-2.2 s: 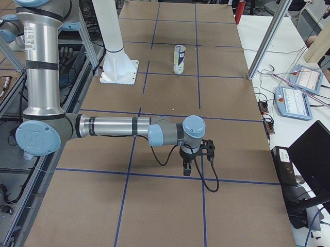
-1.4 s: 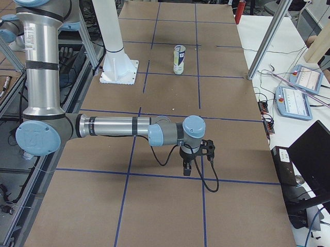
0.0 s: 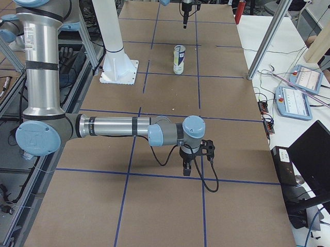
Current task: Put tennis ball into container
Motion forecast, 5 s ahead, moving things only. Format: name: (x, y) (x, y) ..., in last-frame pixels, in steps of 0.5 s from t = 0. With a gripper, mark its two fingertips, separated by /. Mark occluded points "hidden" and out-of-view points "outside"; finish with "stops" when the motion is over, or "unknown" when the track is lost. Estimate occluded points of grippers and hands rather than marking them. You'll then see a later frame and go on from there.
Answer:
yellow tennis ball: hidden hidden hidden hidden hidden hidden hidden (183, 42) (182, 39) (180, 33) (180, 34)
robot's left gripper: (185, 24)/(184, 29) (180, 39)/(180, 45) (178, 46)/(178, 52) (175, 50)/(175, 56) (175, 51)/(175, 57) (176, 51)/(176, 57) (177, 51)/(177, 56) (180, 46)/(180, 50) (182, 29)/(182, 33) (180, 27)/(181, 31) (177, 37)/(179, 41)

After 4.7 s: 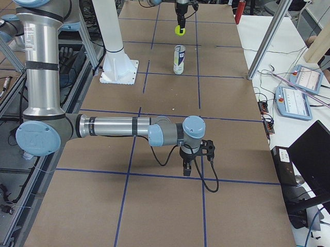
yellow tennis ball: (180, 31) (180, 36) (181, 40) (181, 45) (180, 49) stops
robot's left gripper: (178, 32)/(179, 36) (178, 39)/(180, 43) (180, 42)/(181, 46) (179, 41)/(181, 46) (178, 38)/(180, 43) (182, 32)/(182, 37) (196, 14)/(194, 20) (195, 3)/(193, 8) outside/(185, 2) stops

